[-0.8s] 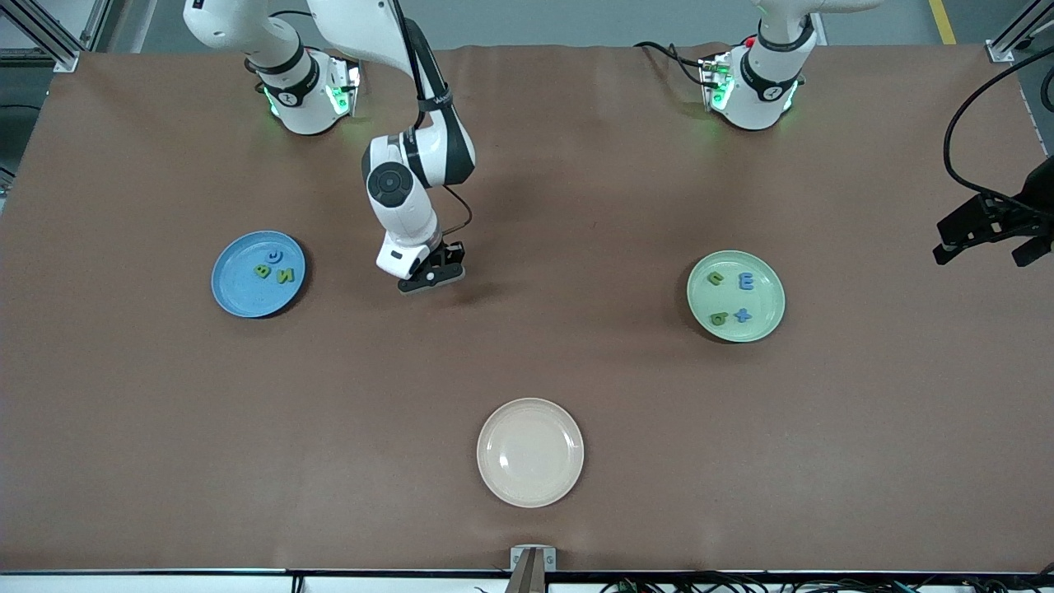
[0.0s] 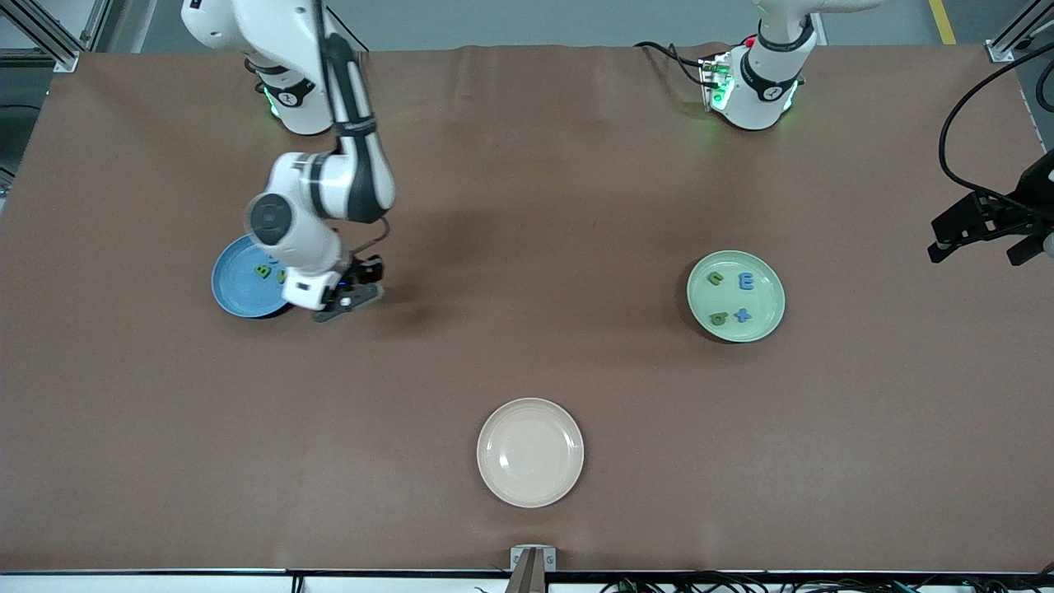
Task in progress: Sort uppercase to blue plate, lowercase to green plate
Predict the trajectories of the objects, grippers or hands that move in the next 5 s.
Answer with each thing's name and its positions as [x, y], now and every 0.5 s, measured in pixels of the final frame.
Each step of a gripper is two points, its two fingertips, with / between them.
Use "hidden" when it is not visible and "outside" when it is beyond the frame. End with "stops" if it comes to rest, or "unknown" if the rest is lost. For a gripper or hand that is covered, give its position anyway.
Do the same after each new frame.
robot's right gripper: [361, 293]/[376, 286] [271, 281]/[285, 271] [224, 282]/[238, 273] [247, 291]/[261, 282] [247, 295]/[269, 280] [239, 298]/[276, 275] [255, 298]/[293, 278] [263, 273]/[309, 264] [232, 266]/[284, 264] [200, 273]/[257, 272] [172, 249]/[231, 247]

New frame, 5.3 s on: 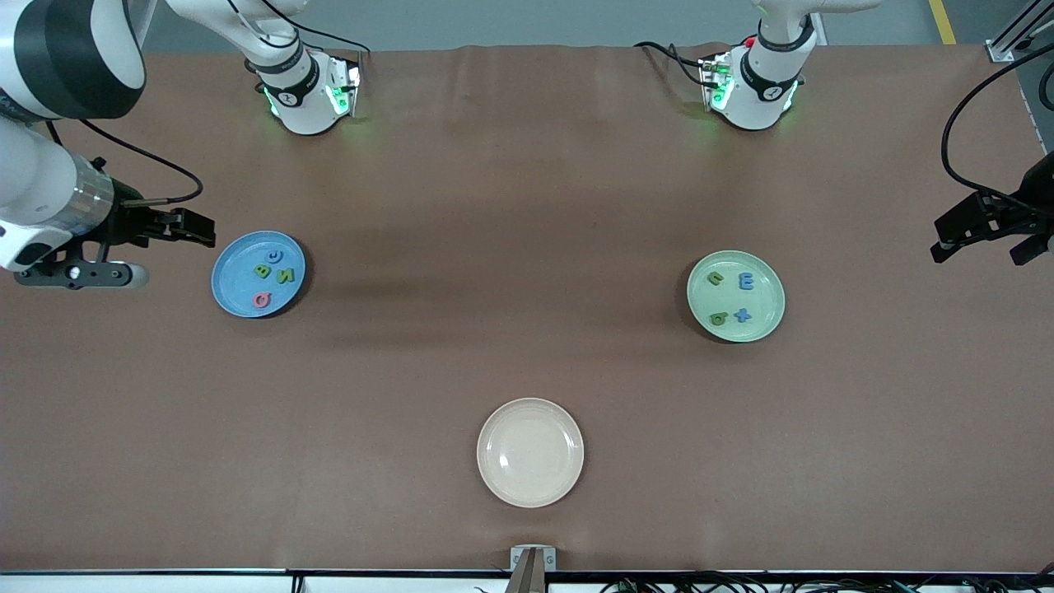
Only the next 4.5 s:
robot's left gripper: [937, 258]/[1011, 260] [937, 258]/[1011, 260] [937, 258]/[1011, 260] [937, 258]/[1011, 260] [937, 258]/[1011, 260] [937, 258]/[1011, 260] [937, 258]/[1011, 260] [937, 258]/[1011, 260] [925, 245]/[996, 248] [916, 236]/[985, 239]
robot's right gripper: [149, 241]/[211, 241] [96, 241]/[157, 247] [104, 237]/[167, 242] [93, 233]/[156, 238] [89, 230]/[152, 236] [76, 223]/[142, 229] [51, 205]/[120, 211] [59, 198]/[127, 203] [68, 203]/[134, 208] [81, 193]/[144, 197]

